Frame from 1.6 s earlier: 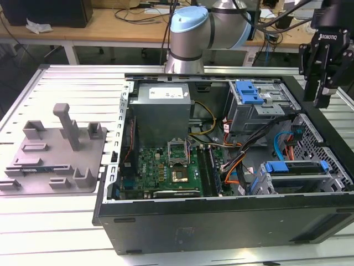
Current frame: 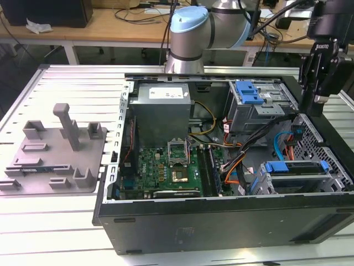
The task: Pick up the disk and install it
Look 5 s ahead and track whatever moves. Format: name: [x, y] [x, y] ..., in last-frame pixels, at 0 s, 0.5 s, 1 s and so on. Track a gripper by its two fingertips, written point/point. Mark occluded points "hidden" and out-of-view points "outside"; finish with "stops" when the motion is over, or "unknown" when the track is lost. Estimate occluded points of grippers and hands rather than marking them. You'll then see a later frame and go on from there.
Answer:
gripper: [306, 109]/[314, 114] [303, 111]/[311, 115] [300, 109]/[308, 113] [302, 110]/[310, 113] [300, 114]/[308, 116] [298, 118]/[306, 120] [298, 121]/[304, 123] [298, 123]/[303, 125] stops

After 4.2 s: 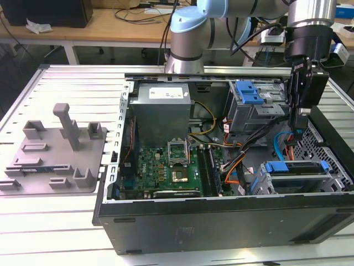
black power connector with orange wires: [297, 130] [297, 130] [297, 130] [297, 130] [298, 130] [298, 130] [298, 131] [300, 134] [302, 136] [303, 138] [304, 139]
gripper: [296, 126]/[302, 127] [297, 125]/[302, 126] [297, 125]/[302, 126] [299, 126]/[300, 126] [299, 126]/[300, 127] [302, 125]/[303, 126] [300, 127]/[301, 128] [300, 129]/[301, 129] [305, 131]/[306, 132] [309, 137]/[311, 138] [309, 138]/[311, 139]

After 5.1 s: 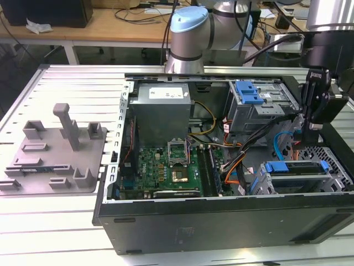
black power connector with orange wires: [304, 139] [303, 139] [303, 140] [303, 141] [304, 143] [304, 145] [305, 147] [305, 149] [306, 151] [307, 153] [307, 154]
gripper: [309, 138]/[311, 139] [310, 138]/[311, 139] [309, 138]/[310, 139] [306, 138]/[307, 140] [306, 140]/[307, 142] [307, 142]/[308, 144] [308, 144]/[309, 146] [309, 146]/[310, 148] [309, 147]/[310, 150] [310, 149]/[311, 151] [310, 150]/[311, 152]

